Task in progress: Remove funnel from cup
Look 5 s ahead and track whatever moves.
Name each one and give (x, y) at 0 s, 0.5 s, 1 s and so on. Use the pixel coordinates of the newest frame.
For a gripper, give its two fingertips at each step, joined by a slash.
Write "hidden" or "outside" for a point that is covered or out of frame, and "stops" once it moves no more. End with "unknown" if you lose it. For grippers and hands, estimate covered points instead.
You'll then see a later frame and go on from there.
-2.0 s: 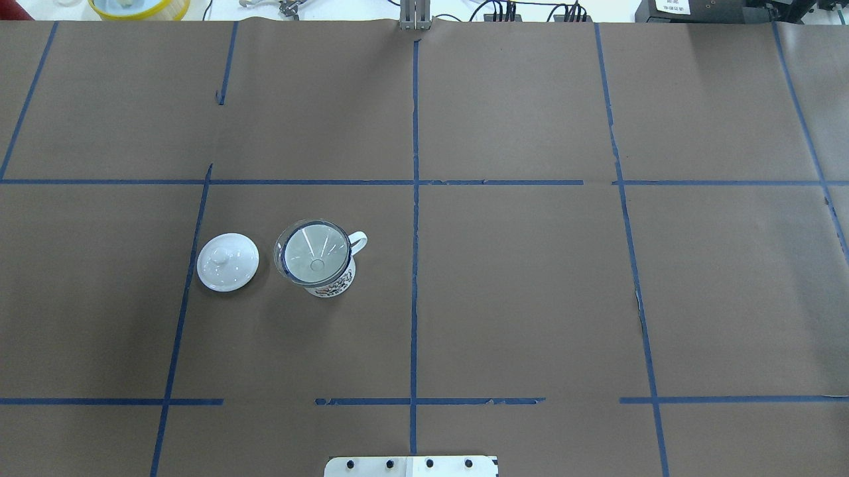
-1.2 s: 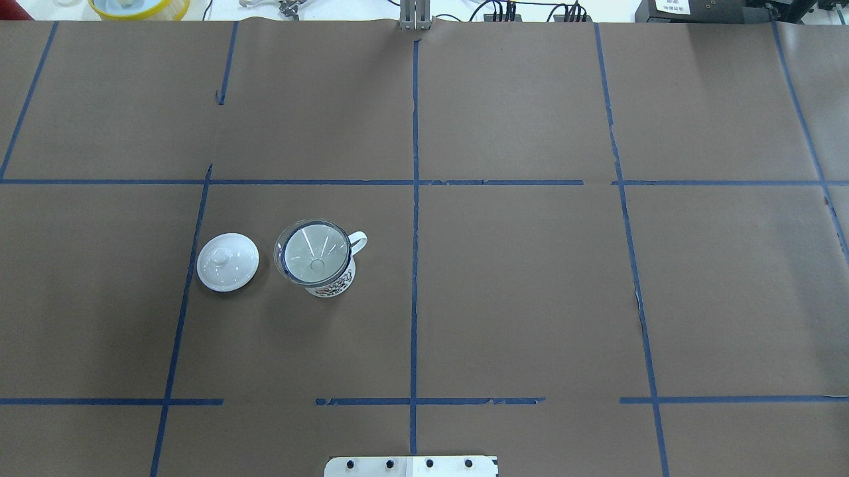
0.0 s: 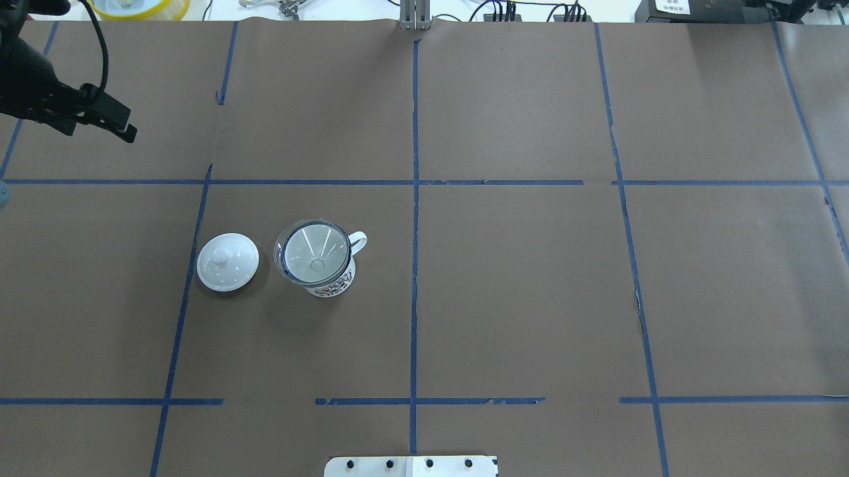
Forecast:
clear funnel: (313, 253) (313, 253) (313, 253) (314, 253) (312, 249) (315, 244) (313, 238) (299, 216) (268, 158) (256, 103) (247, 59)
robot's left gripper: (74, 131)/(131, 139) (160, 162)/(216, 169) (232, 222)/(287, 226) (254, 235)/(298, 238) (272, 239)/(286, 240) (280, 240)/(283, 240) (283, 239)/(285, 239) (263, 222)/(265, 222) (227, 157)/(230, 157) (237, 91)/(239, 92) (211, 51)/(213, 51)

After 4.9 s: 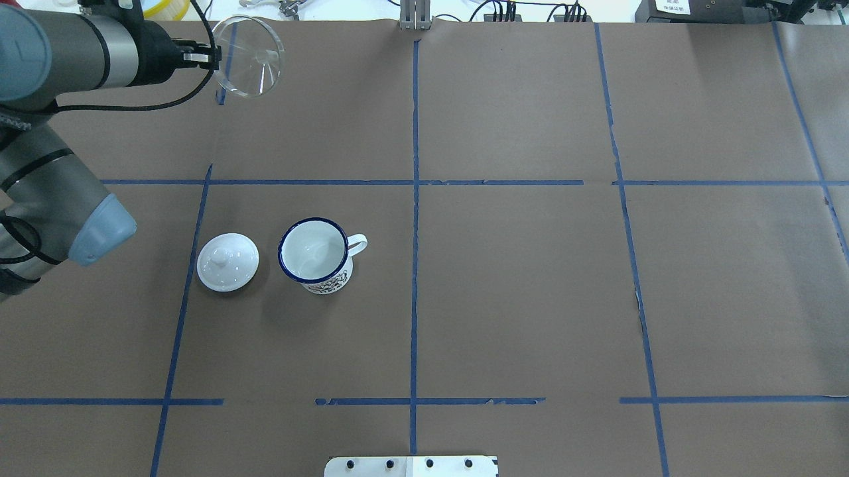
clear funnel: (248, 56) (238, 79) (249, 121) (258, 136) (260, 137) (259, 135) (256, 135) (253, 135) (249, 135) (242, 134) (234, 131)
robot's left gripper: (215, 53)/(217, 54) (198, 65)/(201, 65) (218, 109)/(220, 110) (228, 127)/(230, 128) (229, 125)/(231, 126) (224, 121)/(234, 125) (203, 115)/(249, 131) (210, 102)/(257, 123) (189, 96)/(236, 119) (173, 135)/(220, 150) (166, 183)/(216, 186)

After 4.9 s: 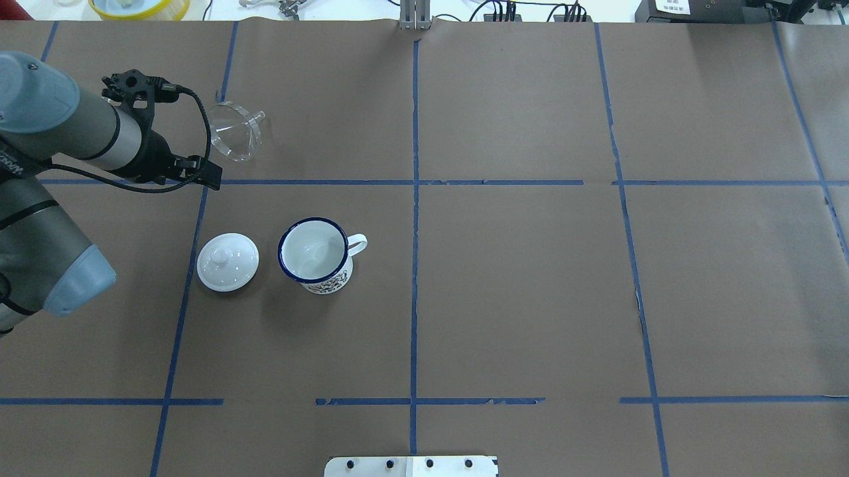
white lid with knob: (227, 262) (227, 262) (227, 262) (234, 262) (236, 262) (239, 261) (238, 261) (222, 255) (242, 229) (268, 217) (296, 232)
robot's left gripper: (166, 179)/(216, 185) (185, 217)/(235, 216) (211, 255)/(257, 253) (220, 257)/(253, 255) (220, 254)/(250, 253) (223, 253)/(246, 253) (224, 253)/(242, 252) (205, 244)/(225, 244) (202, 203)/(226, 203) (250, 204)/(273, 202) (282, 222)/(304, 219)

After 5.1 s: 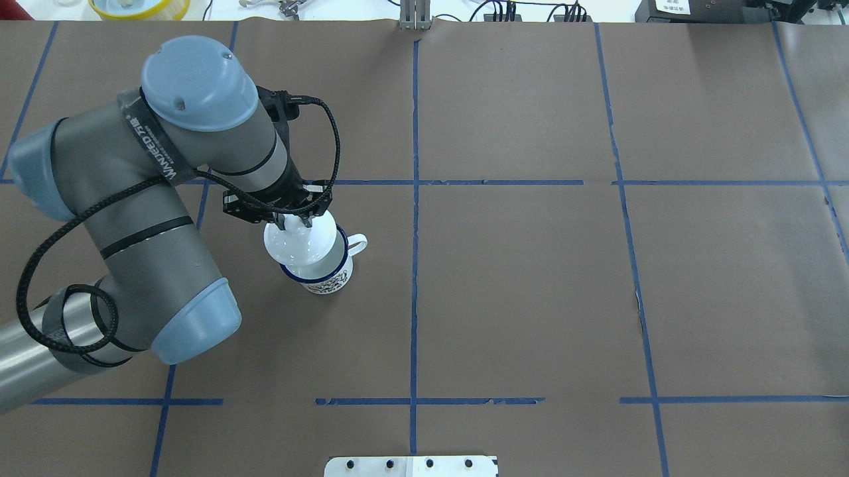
robot's left gripper: (284, 223)/(306, 221) (292, 224)/(313, 222) (293, 225)/(314, 222) (294, 225)/(315, 223) (294, 226)/(315, 224) (295, 227)/(316, 225) (296, 230)/(317, 228) (295, 230)/(317, 228) (283, 229)/(329, 225) (279, 227)/(336, 223) (290, 225)/(345, 221)

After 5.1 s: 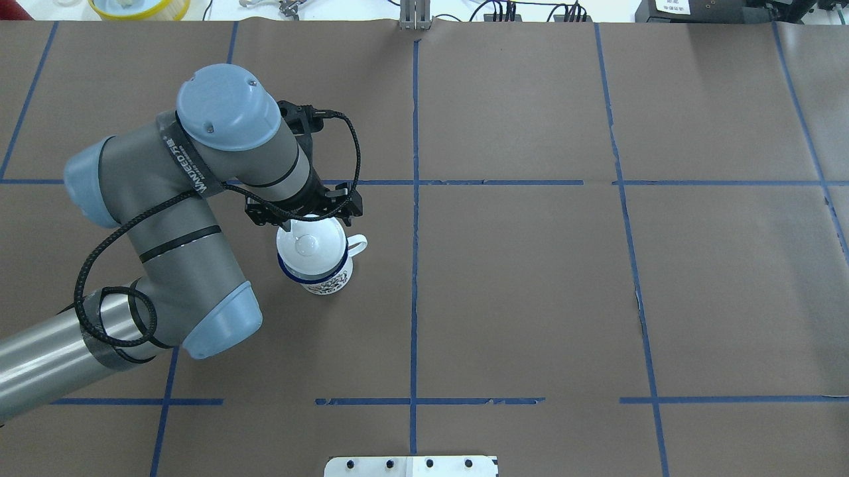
robot's left gripper: (291, 225)/(346, 221) (296, 224)/(351, 220) (302, 223)/(356, 219) (305, 225)/(358, 222) (307, 224)/(360, 221) (302, 221)/(356, 217) (287, 225)/(343, 220) (286, 237)/(343, 234) (290, 251)/(346, 249) (290, 261)/(346, 259) (293, 265)/(348, 263)

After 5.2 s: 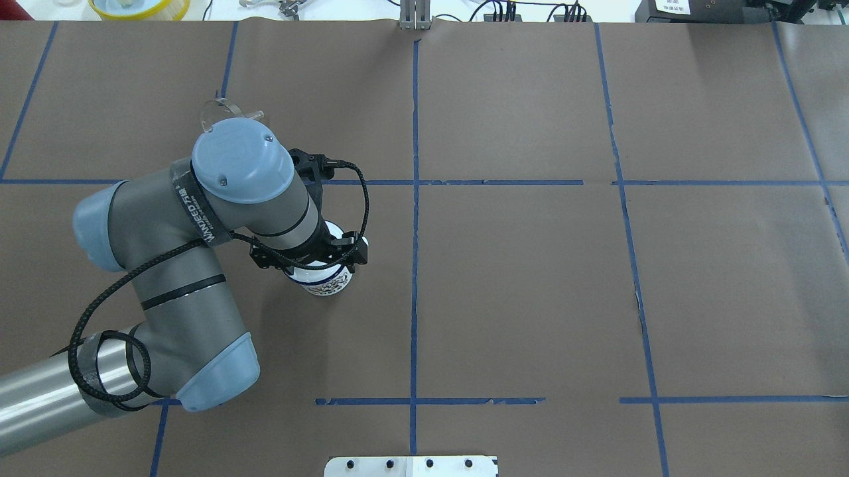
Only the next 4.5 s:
robot's left gripper: (294, 268)/(350, 266) (296, 269)/(351, 267) (299, 269)/(355, 268) (314, 266)/(371, 263) (325, 262)/(381, 259) (326, 261)/(381, 258) (326, 261)/(381, 258) (312, 248)/(369, 245) (234, 177)/(290, 182) (76, 133)/(131, 145)

